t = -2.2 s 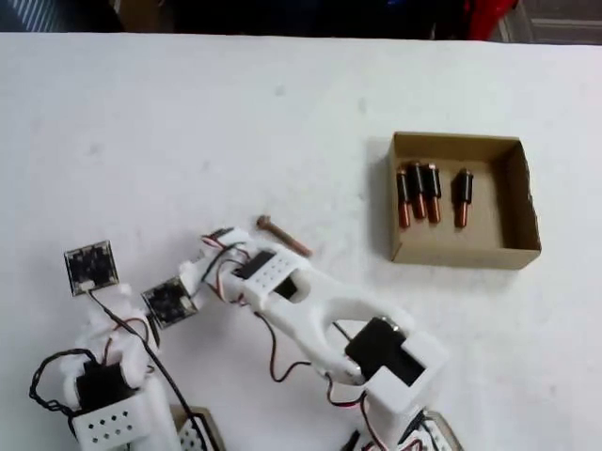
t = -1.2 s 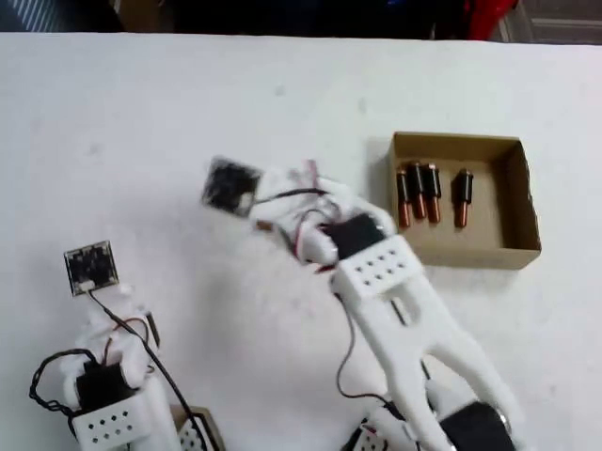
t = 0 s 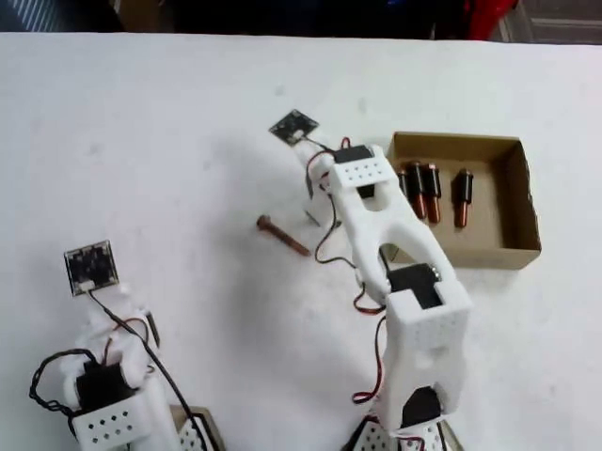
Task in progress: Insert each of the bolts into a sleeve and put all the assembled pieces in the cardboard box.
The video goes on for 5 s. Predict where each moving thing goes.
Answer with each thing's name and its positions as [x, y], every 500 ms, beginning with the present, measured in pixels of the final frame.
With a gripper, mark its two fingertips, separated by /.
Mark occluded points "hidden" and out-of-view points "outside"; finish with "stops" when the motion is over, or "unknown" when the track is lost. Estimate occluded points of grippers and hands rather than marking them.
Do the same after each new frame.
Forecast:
left gripper: [131, 318]/[136, 317] [131, 318]/[136, 317] [131, 318]/[136, 317] [131, 318]/[136, 317] [131, 318]/[136, 317] [131, 318]/[136, 317] [136, 310]/[142, 310] [140, 292]/[146, 292] [143, 270]/[148, 270] [149, 252]/[155, 252] [169, 231]/[178, 233]
right gripper: [335, 223]/[346, 213] [334, 224]/[347, 214] [334, 224]/[347, 213] [339, 223]/[349, 213] [337, 206]/[347, 196] [358, 208]/[370, 198] [364, 242]/[377, 232] [375, 269]/[387, 260] [381, 265]/[394, 258] [379, 253]/[394, 248] [384, 236]/[400, 231]

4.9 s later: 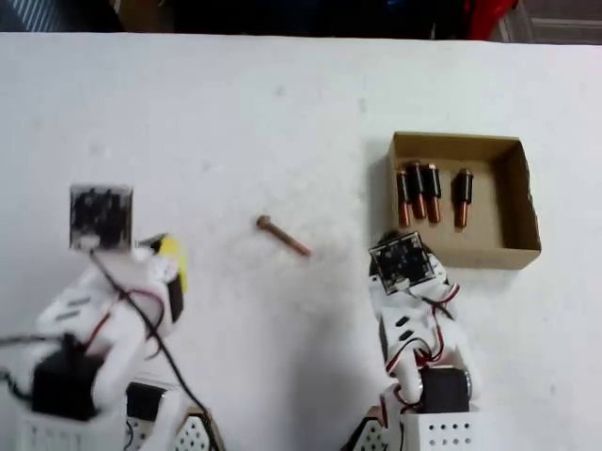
copper bolt: [283, 236] [283, 236] [283, 236] [283, 236] [283, 236] [283, 236] [276, 240] [272, 240] [265, 240] [263, 206] [262, 163]
black sleeve: [391, 240] [395, 226] [396, 224] [396, 224] [396, 225] [396, 225] [396, 225] [388, 230] [365, 235] [351, 231] [340, 226]
left gripper: [163, 235]/[169, 236] [193, 218]/[214, 220] [223, 218]/[247, 219] [248, 217]/[279, 210] [257, 231]/[294, 212] [258, 236]/[290, 215] [260, 232]/[276, 223] [261, 230]/[273, 225] [258, 226]/[271, 225] [257, 194]/[271, 195] [255, 155]/[273, 157]
right gripper: [383, 239]/[399, 234] [387, 224]/[404, 220] [387, 221]/[404, 217] [388, 221]/[404, 218] [388, 222]/[404, 219] [388, 222]/[404, 219] [388, 222]/[404, 219] [379, 228]/[396, 223] [356, 233]/[373, 226] [341, 228]/[359, 221] [329, 222]/[349, 214]

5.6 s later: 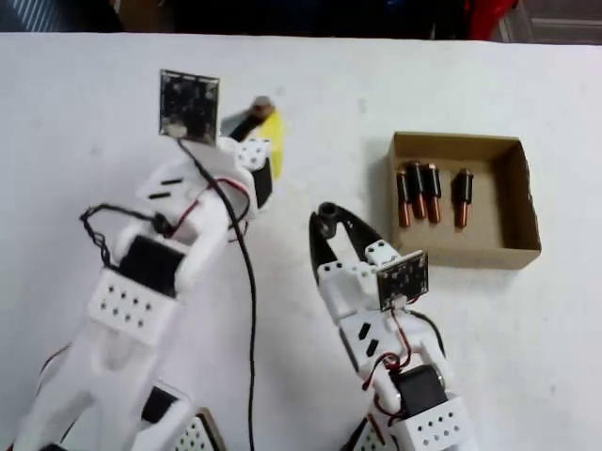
copper bolt: [262, 112] [290, 132] [313, 150] [318, 158] [318, 160] [318, 172] [317, 192] [317, 204] [316, 214] [317, 216] [319, 222]
left gripper: [254, 108]/[275, 111] [281, 127]/[303, 133] [303, 145]/[328, 153] [307, 152]/[332, 160] [307, 154]/[332, 162] [308, 166]/[331, 176] [307, 187]/[330, 196] [304, 193]/[330, 204] [291, 181]/[327, 196] [291, 181]/[331, 197] [295, 177]/[347, 203]

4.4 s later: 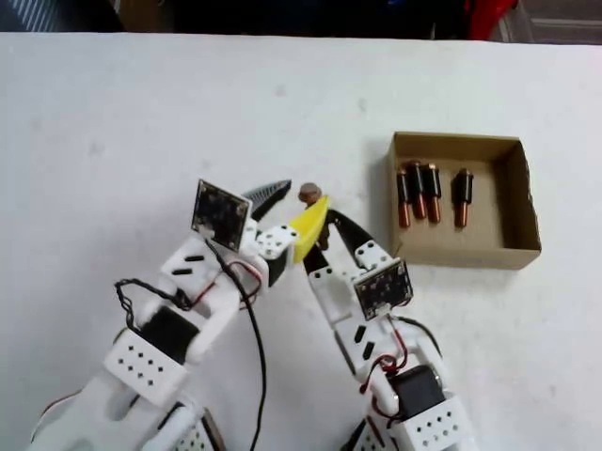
copper bolt: [316, 214] [319, 221] [329, 221] [344, 218] [360, 214] [374, 217] [384, 223] [412, 207] [442, 195] [465, 194] [483, 195]
black sleeve: [320, 223] [320, 223] [330, 221] [345, 217] [360, 214] [374, 215] [384, 221] [412, 215] hidden hidden hidden
left gripper: [291, 181]/[327, 196] [294, 177]/[343, 202] [258, 179]/[303, 202] [195, 184]/[224, 198] [132, 190]/[144, 194] [138, 214]/[144, 215] [163, 239]/[169, 240] [170, 266]/[176, 267] [175, 287]/[181, 288] [177, 298]/[183, 299] [180, 306]/[185, 308]
right gripper: [308, 218]/[330, 210] [309, 218]/[331, 210] [318, 215]/[340, 207] [333, 209]/[355, 203] [347, 204]/[370, 198] [361, 203]/[384, 198] [370, 208]/[394, 202] [398, 203]/[423, 197] [430, 195]/[454, 191] [456, 190]/[476, 190] [477, 189]/[495, 192]

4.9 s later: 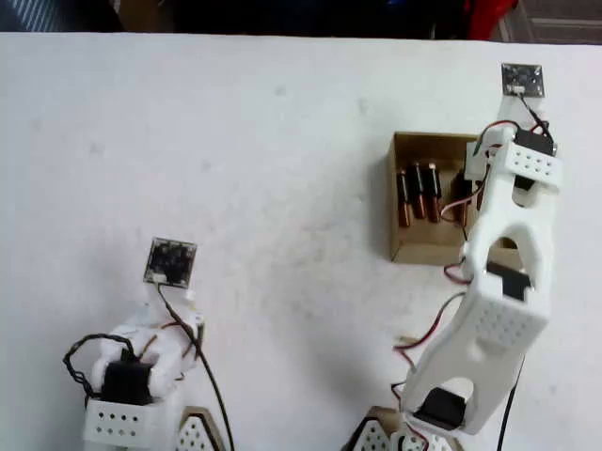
copper bolt: [483, 193] hidden [499, 188] [499, 188] [499, 188] [499, 188] hidden hidden [499, 188] stops
right gripper: [476, 187]/[494, 190] [483, 190]/[503, 190] [484, 173]/[509, 173] [477, 132]/[502, 133] [492, 92]/[515, 94] [526, 16]/[546, 18] [468, 92]/[484, 91] [435, 180]/[447, 179] [408, 231]/[417, 229] [405, 248]/[413, 246] [402, 265]/[409, 263]

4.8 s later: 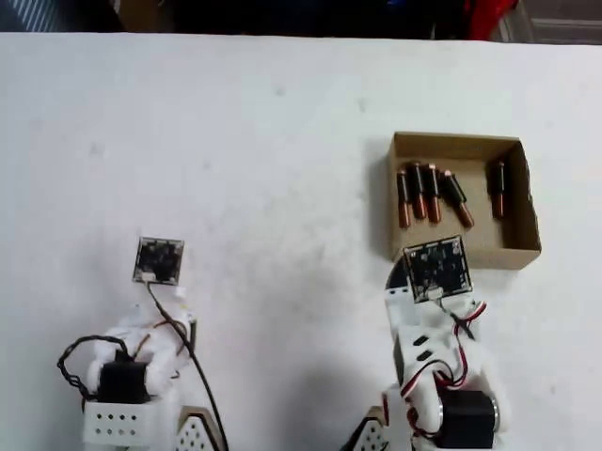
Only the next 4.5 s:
right gripper: [404, 258]/[411, 256] [399, 274]/[406, 273] [394, 290]/[401, 289] [394, 301]/[401, 300] [398, 307]/[404, 307] stops

